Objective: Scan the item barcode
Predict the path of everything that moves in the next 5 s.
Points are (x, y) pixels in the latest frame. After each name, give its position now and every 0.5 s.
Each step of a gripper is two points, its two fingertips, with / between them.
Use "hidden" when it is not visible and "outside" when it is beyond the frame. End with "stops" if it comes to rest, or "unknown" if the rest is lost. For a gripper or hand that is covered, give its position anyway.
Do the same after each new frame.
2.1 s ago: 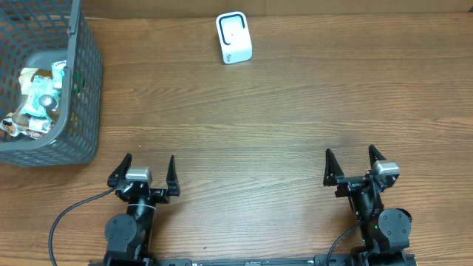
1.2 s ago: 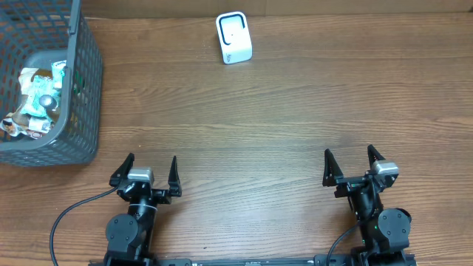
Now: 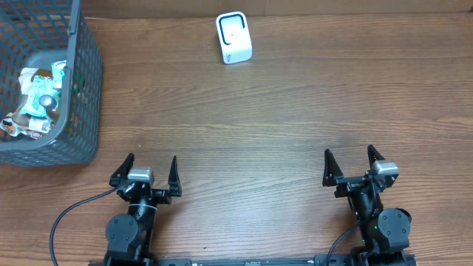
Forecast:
robot's left gripper: (134, 155)/(173, 157) (134, 155)/(173, 157) (134, 155)/(173, 157) (134, 155)/(173, 157) (134, 155)/(173, 157) (135, 155)/(174, 158) (123, 148)/(166, 153) (94, 113)/(150, 121) (121, 75)/(169, 82) (88, 40)/(140, 43) outside/(34, 67)

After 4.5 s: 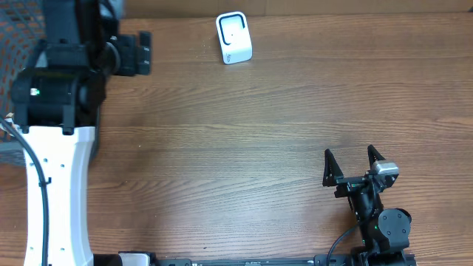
yellow bottle with silver cap: hidden hidden (51, 108) (51, 108) hidden (46, 81) (53, 12) (132, 35) (193, 59) (225, 85) (241, 106)
small teal and white tissue pack: hidden hidden (61, 73) (61, 73) (61, 73) (65, 70) (81, 61) hidden hidden hidden (81, 61)
robot's left gripper: (88, 40)/(140, 43) outside/(34, 67) (16, 109)/(56, 90) (39, 115)/(70, 100) (56, 114)/(68, 108) (25, 83)/(38, 76) (24, 19)/(34, 10) (124, 36)/(136, 30) (180, 57)/(195, 56) (218, 85)/(232, 86) (230, 101)/(244, 102)

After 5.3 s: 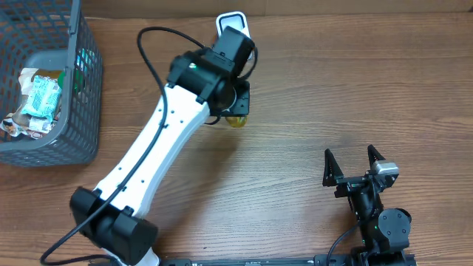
yellow bottle with silver cap: (236, 112) (235, 123) (234, 125) (235, 122) (237, 120) stops
robot's left gripper: (224, 106)/(238, 106) (227, 117)/(239, 116) (226, 119)/(238, 118) (227, 113)/(239, 112) (229, 112)/(241, 111) (230, 114)/(242, 113) (219, 115)/(253, 112) (218, 113)/(254, 110) (217, 88)/(256, 86) (202, 51)/(245, 48) (140, 1)/outside

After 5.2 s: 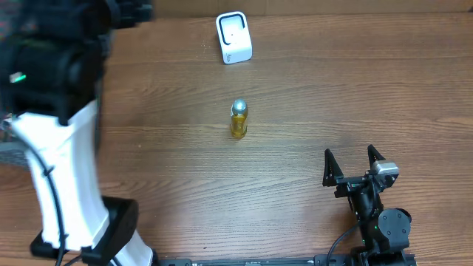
jar with green lid: hidden (72, 82) (72, 82) (72, 82) (72, 82) hidden (31, 39) (80, 25) (139, 60) (199, 95) (205, 112)
robot's left gripper: outside outside/(24, 11) (15, 68)/(53, 47) (46, 87)/(77, 66) (59, 96)/(87, 75) (65, 91)/(79, 80) (5, 41)/(25, 26) (55, 32)/(79, 20) (142, 47)/(166, 45) (188, 85)/(209, 87) (194, 106)/(213, 107)

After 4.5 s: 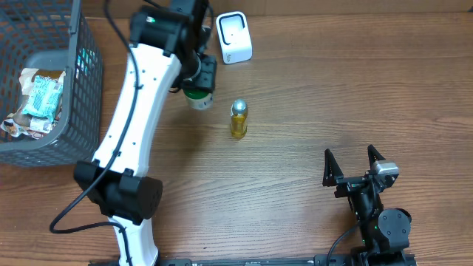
jar with green lid: (199, 95) (205, 112) (208, 125) (208, 130) stops
robot's left gripper: (188, 85)/(209, 87) (194, 106)/(213, 107) (201, 118)/(220, 121) (199, 124)/(217, 126) (194, 126)/(220, 128) (191, 122)/(218, 124) (143, 34)/(174, 29) (6, 16)/outside (36, 51)/(63, 42) (64, 58)/(89, 54) (74, 62)/(89, 60)

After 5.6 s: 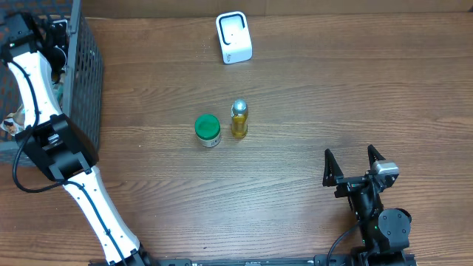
small teal and white tissue pack: (81, 61) (81, 61) (81, 61) (81, 61) (81, 68) (80, 77) (80, 77) (80, 77) (59, 52) (38, 24) (65, 44)
robot's left gripper: (74, 63)/(94, 59) (66, 64)/(92, 57) (73, 75)/(97, 68) (83, 71)/(85, 71) (82, 77)/(82, 77) (70, 86)/(73, 84) (65, 90)/(87, 79) (86, 96)/(88, 95) (59, 68)/(60, 68) (47, 58)/(47, 58) (85, 76)/(85, 76)

